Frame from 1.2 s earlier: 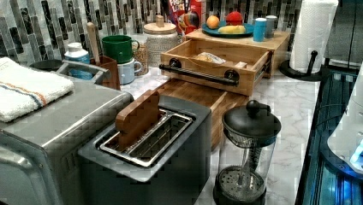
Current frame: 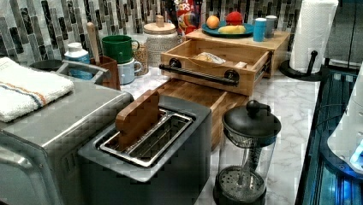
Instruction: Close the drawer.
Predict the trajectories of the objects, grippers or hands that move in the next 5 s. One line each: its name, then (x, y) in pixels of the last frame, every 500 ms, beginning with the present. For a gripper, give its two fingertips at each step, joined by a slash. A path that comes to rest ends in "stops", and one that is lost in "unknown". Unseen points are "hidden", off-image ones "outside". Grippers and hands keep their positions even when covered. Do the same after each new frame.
wooden drawer with black handle: (214, 66) (214, 66) (214, 66) (214, 66) (214, 66) (215, 65) (217, 64) (221, 61) (227, 56) (234, 51) (235, 50)
black robot gripper: (174, 25)/(177, 23) (171, 41)/(175, 39) (168, 57)/(172, 54) (180, 76)/(182, 75) (191, 90)/(193, 89) (199, 91)/(201, 90) (198, 85)/(200, 84) (199, 80)/(201, 78) (208, 73)/(210, 71) (216, 66)/(218, 64) (217, 65)/(219, 63)

